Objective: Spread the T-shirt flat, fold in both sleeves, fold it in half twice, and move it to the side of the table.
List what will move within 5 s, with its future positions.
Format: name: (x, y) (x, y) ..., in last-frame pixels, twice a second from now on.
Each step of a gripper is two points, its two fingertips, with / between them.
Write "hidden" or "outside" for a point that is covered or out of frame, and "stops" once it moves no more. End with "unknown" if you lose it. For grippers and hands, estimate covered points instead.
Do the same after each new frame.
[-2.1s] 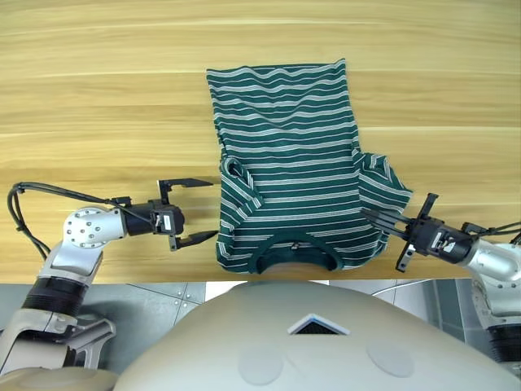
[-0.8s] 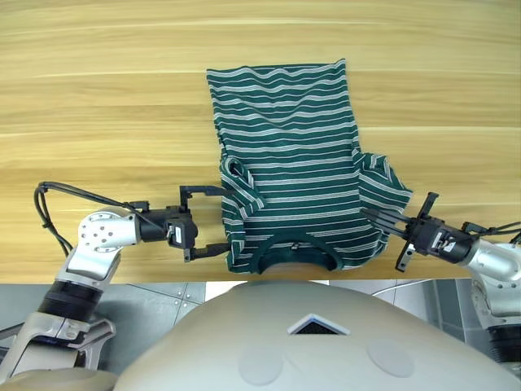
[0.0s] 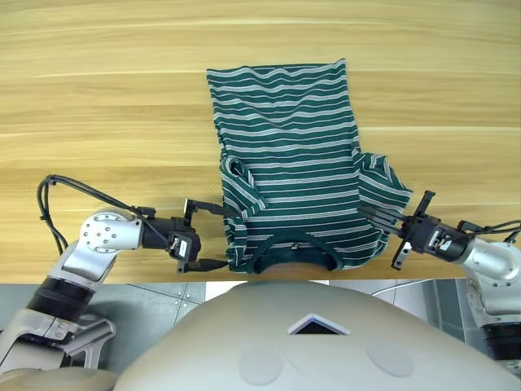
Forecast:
left gripper: (240, 216)/(229, 263) (225, 156)/(230, 212) (244, 161)/(250, 216) (262, 165)/(270, 219) (284, 173)/(291, 230) (249, 145)/(266, 199) (241, 155)/(256, 203) (253, 170)/(269, 220) (268, 178)/(281, 228) (232, 148)/(251, 196) (228, 139)/(249, 189)
right gripper: (359, 206)/(357, 210) (359, 206)/(357, 210) (359, 206)/(357, 210) (359, 205)/(357, 209) (359, 204)/(357, 209) (358, 204)/(356, 209) (358, 204)/(356, 209) (358, 204)/(356, 209) (362, 202)/(360, 206) (390, 169)/(383, 184) (421, 190)/(408, 210)

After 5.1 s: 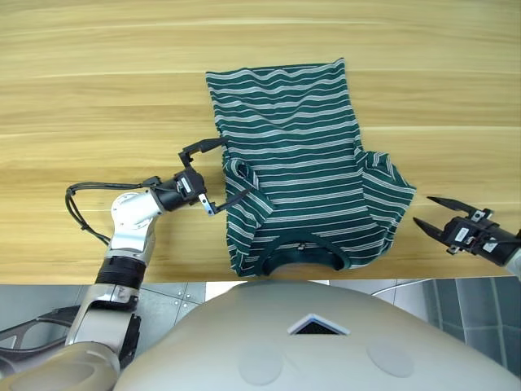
green striped T-shirt: (298, 167) (298, 167) (298, 167) (297, 167) (292, 166) (289, 165) (288, 166) (287, 166) (287, 167) (285, 170) (284, 171)
left gripper: (230, 139)/(251, 189) (235, 144)/(258, 192) (240, 146)/(261, 195) (240, 145)/(262, 194) (242, 145)/(263, 193) (243, 146)/(264, 195) (244, 146)/(264, 196) (246, 148)/(265, 198) (248, 149)/(265, 199) (249, 150)/(265, 200) (233, 134)/(254, 189)
right gripper: (427, 197)/(413, 218) (422, 177)/(409, 200) (411, 189)/(408, 197) (401, 190)/(400, 195) (363, 185)/(362, 190) (337, 190)/(336, 195) (332, 184)/(329, 198) (356, 160)/(340, 197) (384, 152)/(359, 203) (362, 187)/(348, 236) (363, 189)/(348, 241)

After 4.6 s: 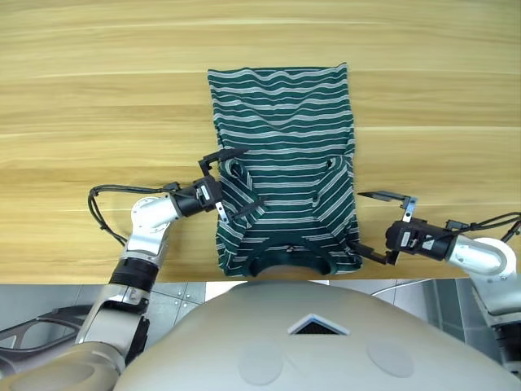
green striped T-shirt: (285, 170) (284, 171) (284, 171) (284, 171) (284, 171) (284, 171) (286, 176) (289, 183) stops
left gripper: (249, 150)/(265, 200) (230, 130)/(252, 187) (211, 217)/(204, 267) (226, 230)/(215, 276) (238, 240)/(230, 277) (235, 249)/(230, 273) (234, 257)/(231, 277) (231, 257)/(228, 278) (223, 255)/(219, 275) (222, 263)/(219, 280) (225, 270)/(222, 282)
right gripper: (357, 194)/(346, 242) (365, 188)/(348, 241) (401, 199)/(386, 249) (362, 223)/(358, 269) (350, 235)/(349, 268) (347, 246)/(347, 259) (351, 257)/(351, 262) (359, 267)/(359, 272) stops

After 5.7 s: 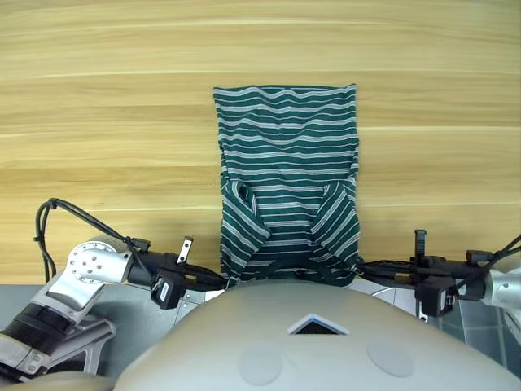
green striped T-shirt: (289, 187) (290, 161) (290, 136) (280, 121) (276, 111) (276, 108) (275, 123) (274, 138) (275, 145) (275, 160) (276, 176)
left gripper: (229, 280)/(227, 285) (226, 180)/(226, 185) (222, 97)/(224, 102) (216, 85)/(219, 89) (188, 47)/(202, 50) (162, 23)/(182, 21) (163, 29)/(181, 24) (173, 30)/(192, 27) (180, 24)/(200, 24) (183, 29)/(203, 29) (186, 33)/(205, 34)
right gripper: (355, 266)/(355, 270) (365, 172)/(364, 177) (367, 95)/(366, 100) (339, 85)/(338, 90) (352, 62)/(339, 68) (373, 57)/(341, 82) (352, 111)/(323, 157) (328, 120)/(306, 181) (324, 70)/(298, 140) (311, 98)/(293, 163) (299, 125)/(288, 186)

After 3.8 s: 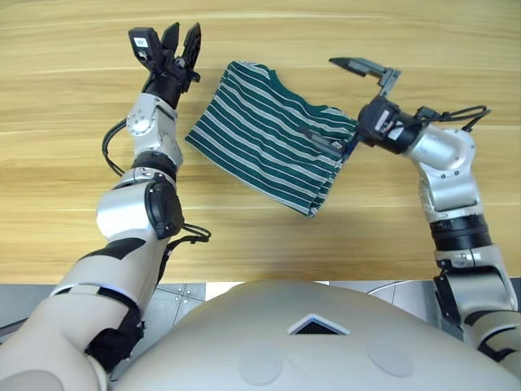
green striped T-shirt: (274, 138) (275, 154) (275, 170) (276, 182) (282, 151) (302, 143) (300, 168) stops
left gripper: (178, 22)/(199, 22) (182, 27)/(201, 27) (185, 31)/(204, 32) (188, 36)/(207, 37) (192, 37)/(211, 39) (194, 38)/(214, 40) (203, 57)/(221, 68) (224, 133)/(233, 178) (253, 185)/(250, 224) (262, 212)/(253, 249) (266, 224)/(257, 252)
right gripper: (329, 59)/(300, 130) (316, 87)/(295, 153) (304, 114)/(290, 176) (291, 136)/(284, 194) (279, 87)/(266, 140) (310, 79)/(286, 128) (328, 97)/(303, 153) (419, 105)/(386, 160) (374, 175)/(365, 226) (350, 200)/(351, 247) (345, 206)/(346, 240)

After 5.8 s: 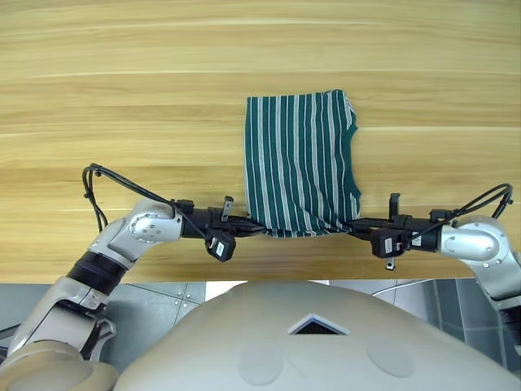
green striped T-shirt: (300, 165) (298, 174) (296, 195) (297, 168) (300, 137) (302, 127) (304, 122) (305, 116) (306, 114) (306, 113) (309, 110)
left gripper: (266, 227)/(265, 231) (265, 235)/(264, 239) (260, 255)/(259, 259) (258, 173)/(256, 179) (255, 98)/(256, 101) (265, 94)/(266, 98) (265, 95)/(267, 99) (265, 97)/(267, 101) (266, 104)/(267, 109) (266, 116)/(266, 120) (267, 125)/(266, 129)
right gripper: (344, 224)/(344, 229) (344, 231)/(344, 236) (349, 250)/(349, 256) (345, 158)/(344, 165) (343, 100)/(341, 105) (337, 104)/(335, 108) (340, 64)/(330, 78) (343, 23)/(325, 48) (326, 32)/(310, 55) (295, 74)/(288, 87) (282, 98)/(281, 102)

